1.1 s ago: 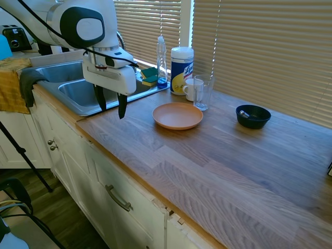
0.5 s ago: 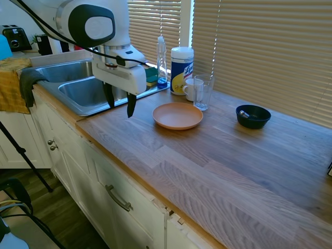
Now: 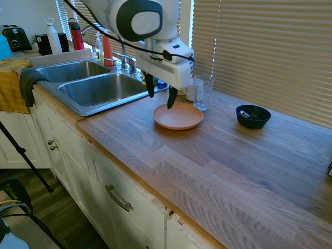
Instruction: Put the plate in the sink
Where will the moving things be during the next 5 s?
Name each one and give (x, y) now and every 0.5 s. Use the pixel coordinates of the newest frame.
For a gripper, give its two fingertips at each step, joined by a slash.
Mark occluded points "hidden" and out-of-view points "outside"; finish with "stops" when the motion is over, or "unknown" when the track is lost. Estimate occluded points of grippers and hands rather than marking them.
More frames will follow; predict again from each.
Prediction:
orange plate: (177, 116) (177, 116) (177, 116) (177, 115) (174, 114) (171, 113) (168, 113) (155, 98) (135, 85) (112, 77) (102, 80)
gripper: (172, 106)/(156, 96) (199, 121)/(183, 108) (199, 128)/(183, 114) (196, 126)/(181, 112) (193, 125)/(185, 116) (190, 124)/(187, 121) (185, 121)/(185, 121) (174, 106)/(174, 106) (145, 84)/(145, 84) (128, 79)/(128, 79) (115, 81)/(115, 81)

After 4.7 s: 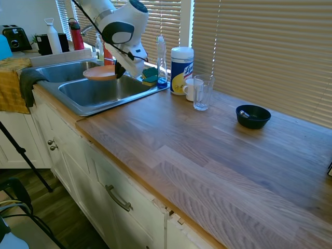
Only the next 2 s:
orange plate: (102, 73) (101, 86) (101, 100) (100, 102) hidden
gripper: (119, 78)/(119, 78) (113, 87)/(113, 87) (114, 101)/(114, 101) (112, 102)/(112, 102) (114, 98)/(110, 95)

